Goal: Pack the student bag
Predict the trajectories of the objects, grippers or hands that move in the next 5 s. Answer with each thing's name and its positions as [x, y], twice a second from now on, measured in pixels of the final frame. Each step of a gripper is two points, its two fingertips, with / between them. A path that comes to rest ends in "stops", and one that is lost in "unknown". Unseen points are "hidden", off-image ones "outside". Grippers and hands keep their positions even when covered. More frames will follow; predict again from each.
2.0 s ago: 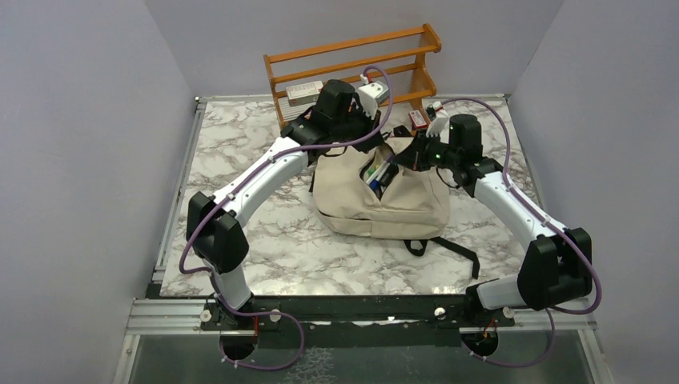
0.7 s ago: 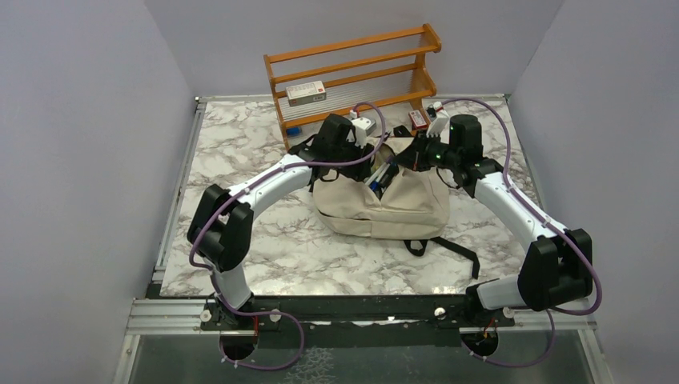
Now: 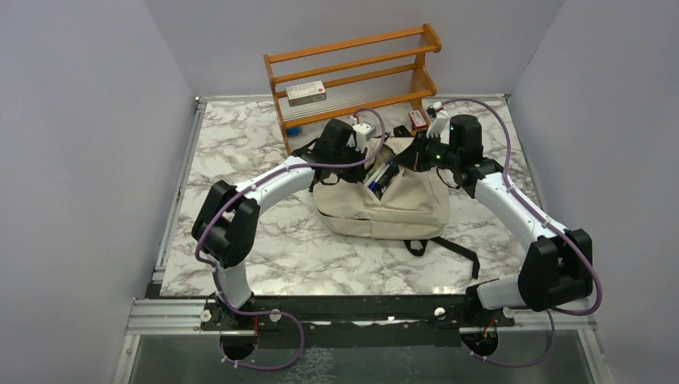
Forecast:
robot's left gripper: [364, 175]/[364, 175] [371, 157]/[371, 157] [379, 146]/[379, 146] [373, 160]/[373, 160] [371, 161]/[371, 161] [366, 162]/[366, 162] stops
robot's right gripper: [393, 159]/[393, 159] [393, 156]/[393, 156] [394, 150]/[396, 150] [397, 149]/[401, 149] [390, 159]/[392, 159] [391, 160]/[396, 160] [393, 143]/[396, 143] [380, 157]/[383, 157] [391, 131]/[404, 132] [385, 137]/[399, 141] [380, 131]/[392, 136]

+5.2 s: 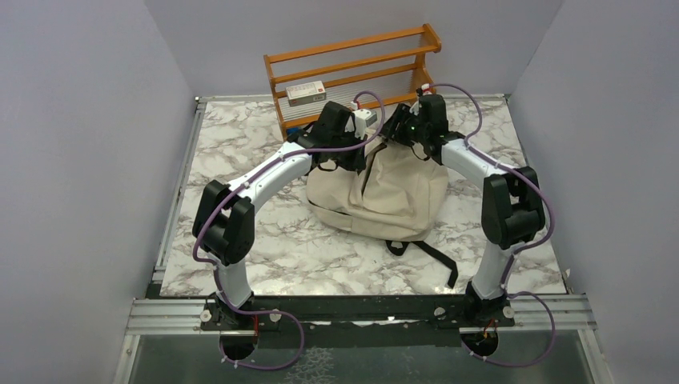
robot's left gripper: [365, 166]/[365, 166] [364, 166]/[364, 166] [364, 160]/[368, 162] [347, 144]/[354, 145] [357, 141]/[367, 140] [368, 144]/[378, 144] [364, 148]/[375, 150] [374, 152]/[374, 152] stops
robot's right gripper: [378, 131]/[388, 135] [379, 132]/[379, 132] [376, 129]/[376, 129] [374, 140]/[374, 140] [367, 150]/[367, 150] [365, 155]/[365, 155] [365, 158]/[365, 158] [364, 161]/[364, 161] [363, 164]/[363, 164] [357, 173]/[357, 173] [357, 178]/[357, 178]

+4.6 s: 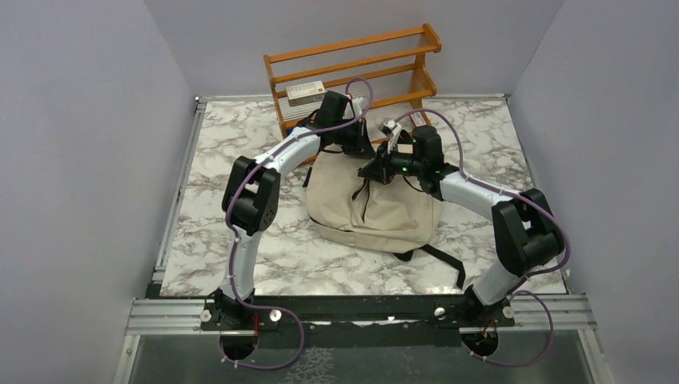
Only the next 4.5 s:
robot's left gripper: [373, 154]/[373, 154] [373, 154]/[373, 154] [369, 149]/[369, 149] [366, 147]/[366, 147] [366, 148]/[366, 148] [364, 152]/[364, 152] [358, 133]/[364, 133] [316, 122]/[333, 126] [246, 146]/[276, 143] [232, 176]/[262, 167]
robot's right gripper: [357, 174]/[357, 174] [357, 178]/[357, 178] [349, 169]/[349, 169] [345, 190]/[345, 190] [346, 211]/[346, 211] [352, 225]/[352, 225] [354, 193]/[360, 187] [376, 169]/[397, 165] [390, 145]/[417, 147] [429, 147]/[457, 154]

